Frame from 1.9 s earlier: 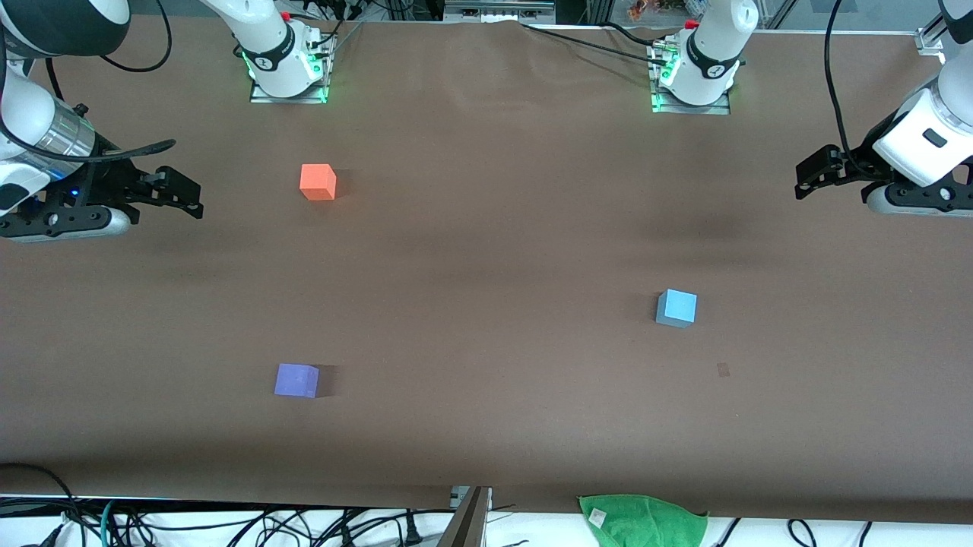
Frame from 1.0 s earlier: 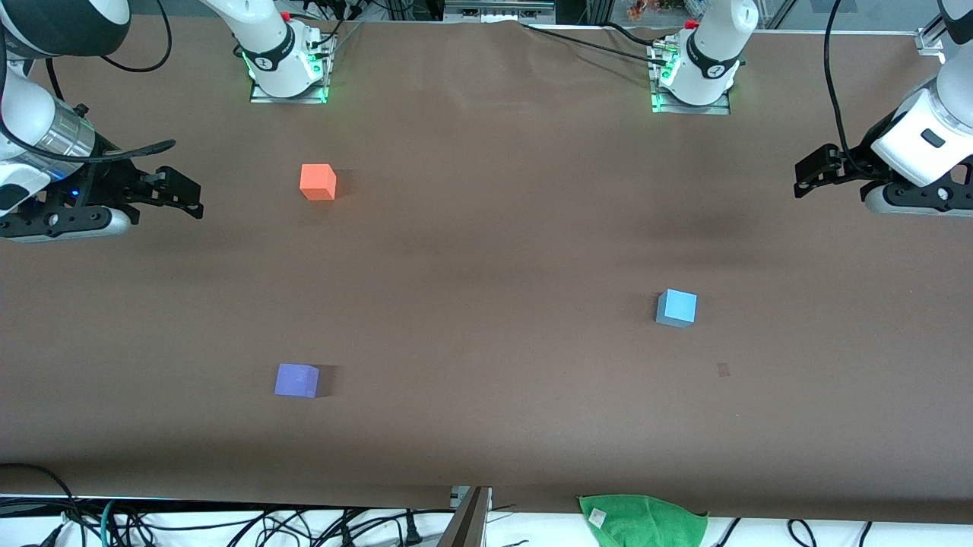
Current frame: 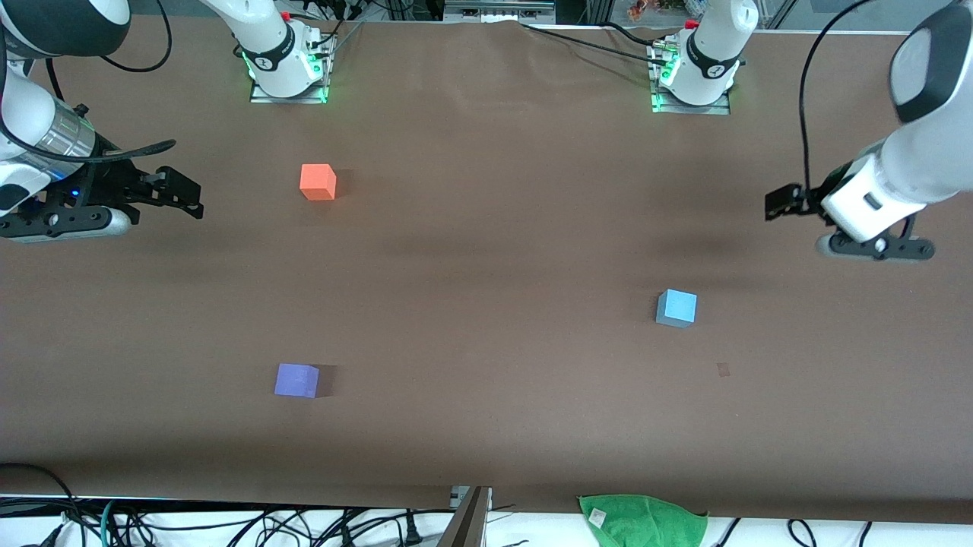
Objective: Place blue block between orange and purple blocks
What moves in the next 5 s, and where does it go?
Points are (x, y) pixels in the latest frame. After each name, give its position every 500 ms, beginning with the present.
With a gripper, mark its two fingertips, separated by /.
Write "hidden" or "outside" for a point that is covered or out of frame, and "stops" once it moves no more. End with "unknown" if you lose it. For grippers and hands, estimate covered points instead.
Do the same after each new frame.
light blue block: (677, 308) (677, 308) (677, 308) (677, 308) (677, 308) (677, 308) (619, 291) hidden hidden hidden (505, 249)
robot's left gripper: (770, 214)/(825, 218) (712, 277)/(761, 285) (678, 302)/(722, 311) (662, 303)/(703, 312) (656, 303)/(695, 312) (661, 307)/(687, 314) (615, 288)/(645, 292) (523, 249)/(550, 251) (492, 245)/(517, 247) (495, 241)/(537, 243) (625, 216)/(681, 212)
robot's right gripper: (141, 218)/(199, 213) (142, 218)/(200, 213) (143, 218)/(201, 213) (143, 218)/(201, 213) (143, 218)/(201, 213) (143, 218)/(201, 213) (143, 218)/(201, 213) (143, 218)/(201, 213) (143, 218)/(201, 213) (141, 219)/(199, 214) (175, 241)/(229, 236)

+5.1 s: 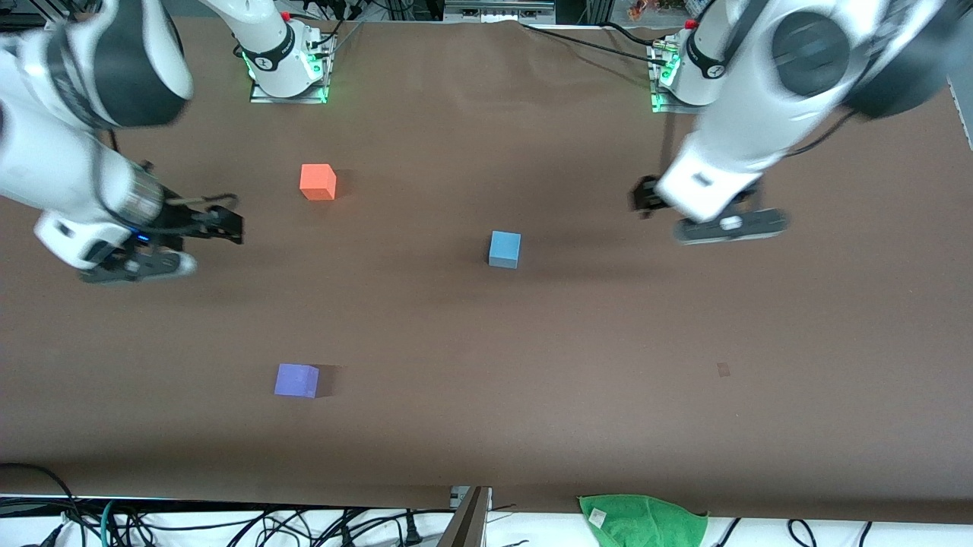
light blue block: (505, 249) (505, 249) (505, 249) (505, 249) (505, 249) (505, 249) (505, 249) (470, 260) (402, 282) (333, 288) (316, 274)
robot's left gripper: (643, 213)/(700, 208) (786, 207)/(847, 210) (804, 191)/(866, 195) stops
robot's right gripper: (184, 244)/(238, 238) (279, 249)/(327, 243) (404, 229)/(449, 234) (477, 240)/(516, 248) (495, 244)/(533, 251) (485, 243)/(524, 252) (485, 245)/(524, 253) (494, 249)/(518, 254) (430, 272)/(457, 274) (308, 280)/(334, 278) (302, 271)/(327, 268)

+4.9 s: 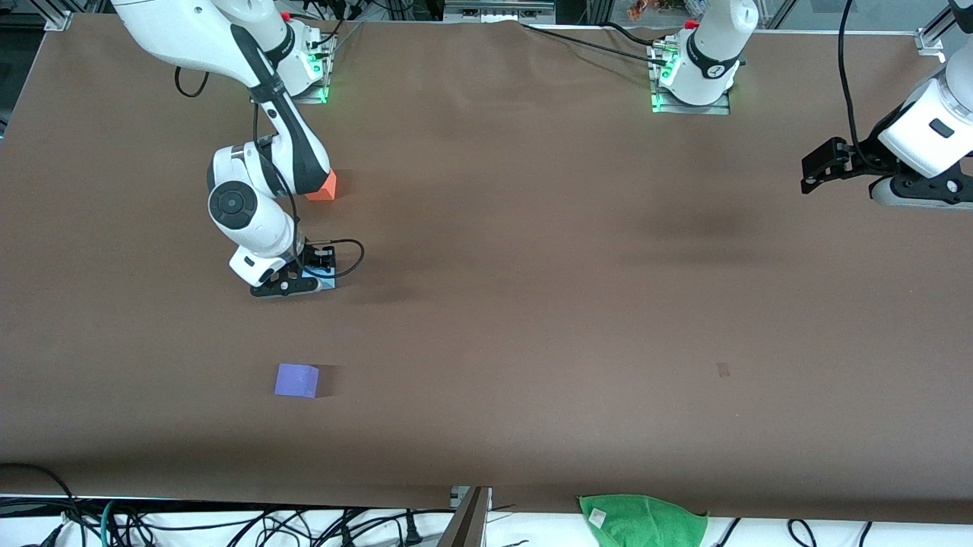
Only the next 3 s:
robot's right gripper: (302, 271)/(326, 269) (301, 272)/(326, 270) (296, 273)/(320, 272) (287, 278)/(328, 276) (241, 264)/(291, 261) (176, 202)/(233, 199) (161, 197)/(216, 192)

